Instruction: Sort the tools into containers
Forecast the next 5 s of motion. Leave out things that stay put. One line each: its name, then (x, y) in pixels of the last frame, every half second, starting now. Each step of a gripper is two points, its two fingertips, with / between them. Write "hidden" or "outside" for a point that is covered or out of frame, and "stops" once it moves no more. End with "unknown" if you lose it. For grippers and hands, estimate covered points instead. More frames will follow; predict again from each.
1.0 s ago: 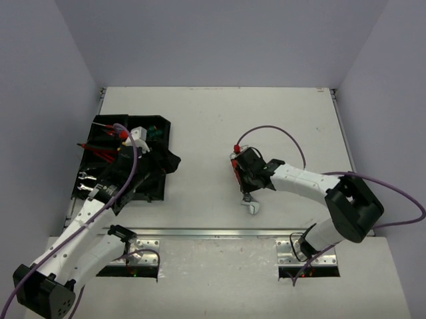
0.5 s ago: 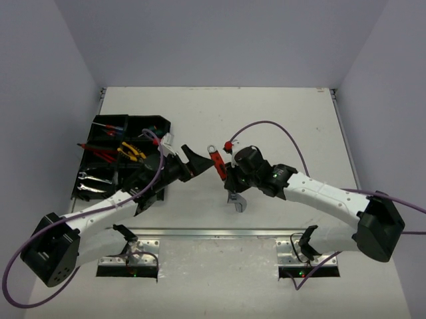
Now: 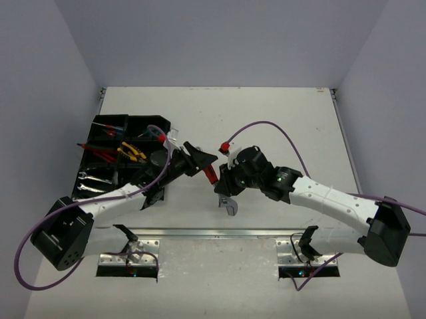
red-handled adjustable wrench: (217, 183) (208, 173) hidden hidden hidden hidden hidden hidden hidden (150, 181) (150, 181)
robot's left gripper: (211, 160)/(216, 157) (205, 148)/(207, 148) (146, 125)/(148, 125) (143, 136)/(145, 137) (139, 139)/(140, 140) (131, 147)/(133, 148) (141, 162)/(142, 162) (145, 164)/(151, 168) (143, 162)/(163, 175) (133, 145)/(160, 149) (107, 150)/(135, 144)
robot's right gripper: (216, 189)/(219, 187) (215, 179)/(234, 167) (245, 179)/(267, 170) (246, 182)/(268, 173) (245, 182)/(267, 174) (244, 184)/(265, 175) (244, 184)/(265, 175) (240, 188)/(262, 178) (238, 189)/(259, 179) (238, 186)/(260, 176) (272, 157)/(301, 151)

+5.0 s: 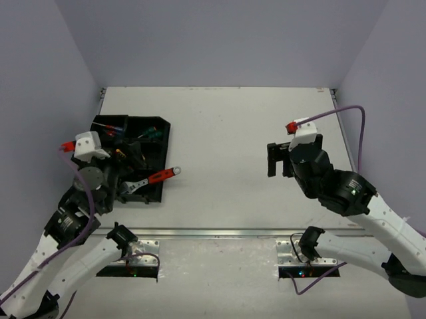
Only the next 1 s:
robot's left gripper: (109, 149)/(138, 143) (89, 158)/(118, 150) (53, 168)/(84, 156)
robot's right gripper: (269, 157)/(297, 151) (298, 168)/(328, 164) (312, 176)/(342, 173)

